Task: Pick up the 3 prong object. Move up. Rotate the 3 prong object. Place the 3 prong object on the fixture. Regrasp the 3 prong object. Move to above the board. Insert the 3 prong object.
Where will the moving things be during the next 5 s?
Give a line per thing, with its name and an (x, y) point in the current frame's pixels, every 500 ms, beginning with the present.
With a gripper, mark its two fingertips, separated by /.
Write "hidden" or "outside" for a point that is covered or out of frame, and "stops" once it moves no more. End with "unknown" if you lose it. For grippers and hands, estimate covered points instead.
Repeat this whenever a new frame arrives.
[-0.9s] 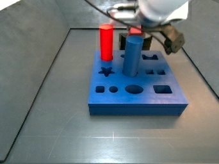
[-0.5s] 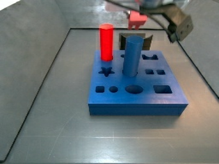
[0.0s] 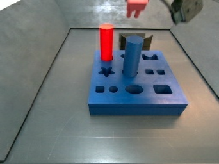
red three-prong object: (137, 5) (131, 0) hidden hidden hidden (107, 2) (107, 2) (112, 2) (117, 1) (120, 2) (123, 5)
gripper: (143, 1)/(130, 1) outside outside outside outside outside outside outside outside outside outside

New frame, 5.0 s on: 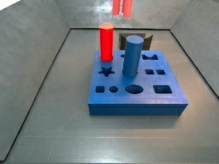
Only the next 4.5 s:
red three-prong object: (123, 5) (125, 6) (127, 7) (130, 8) (130, 14) (131, 19) (131, 25) (130, 35) (129, 40) (129, 41)
gripper: outside outside outside outside (140, 3)/outside (141, 9)/(132, 6) (141, 20)/(133, 16) (138, 31)/(131, 26) (137, 38)/(130, 33) (137, 38)/(130, 33)

